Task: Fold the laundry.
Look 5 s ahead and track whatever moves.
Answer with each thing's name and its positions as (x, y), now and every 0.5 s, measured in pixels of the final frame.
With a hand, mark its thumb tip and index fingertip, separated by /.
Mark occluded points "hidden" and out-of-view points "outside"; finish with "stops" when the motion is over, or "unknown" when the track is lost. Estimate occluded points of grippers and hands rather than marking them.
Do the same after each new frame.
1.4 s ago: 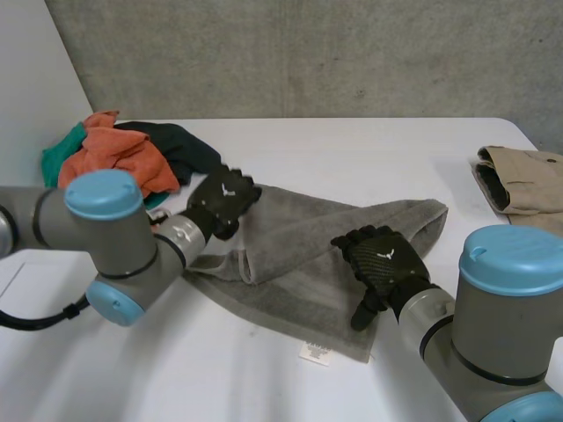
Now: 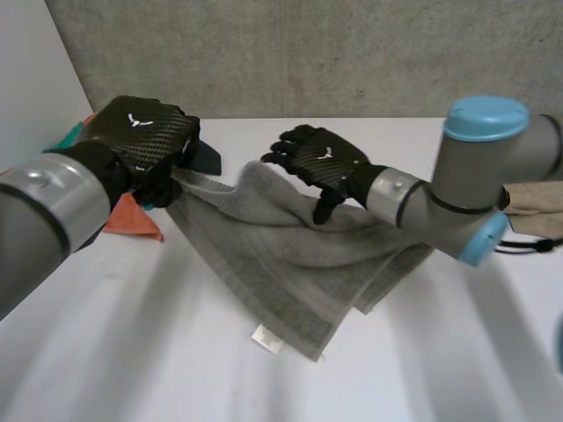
gray towel: (295, 251) (270, 222) (234, 228) (218, 234) (219, 225) (280, 207) (327, 195) (294, 204) (267, 205) (283, 193) (311, 195)
left hand: (176, 190)/(186, 171) (160, 120)/(166, 100) (130, 110)/(136, 86) (112, 115)/(123, 87) (108, 104)/(126, 72) (154, 100)/(171, 73) (195, 92)/(208, 68) (177, 70)/(192, 40) (149, 53)/(163, 20) (152, 115)/(162, 89) (152, 175)/(158, 156)
right hand: (318, 221)/(262, 159) (352, 148)/(325, 96) (312, 209)/(290, 174) (275, 274)/(253, 244) (274, 282)/(258, 245) (340, 234)/(323, 202) (399, 193)/(374, 160) (382, 217)/(340, 166) (351, 223)/(320, 182) (378, 219)/(360, 191) (411, 233)/(395, 188)

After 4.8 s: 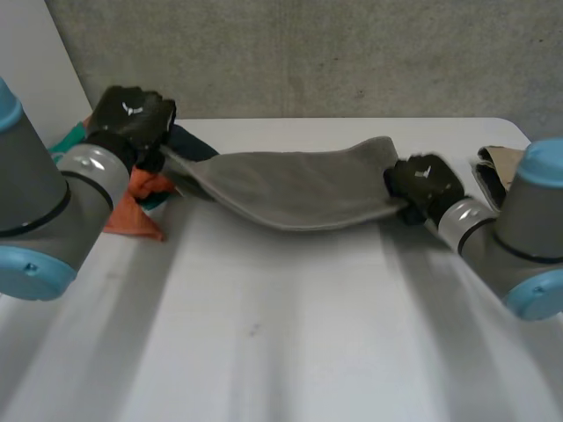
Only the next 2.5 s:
gray towel: (299, 186) (318, 202) (318, 203) (319, 222) (325, 273) (336, 57)
left hand: (160, 164)/(167, 142) (147, 178)/(153, 160) (145, 172)/(151, 155) (142, 210)/(152, 192) (137, 306)/(157, 287) outside
right hand: (406, 218)/(391, 193) (431, 258)/(409, 208) (451, 276)/(427, 236) (469, 277)/(446, 246) (532, 315)/(491, 293) outside

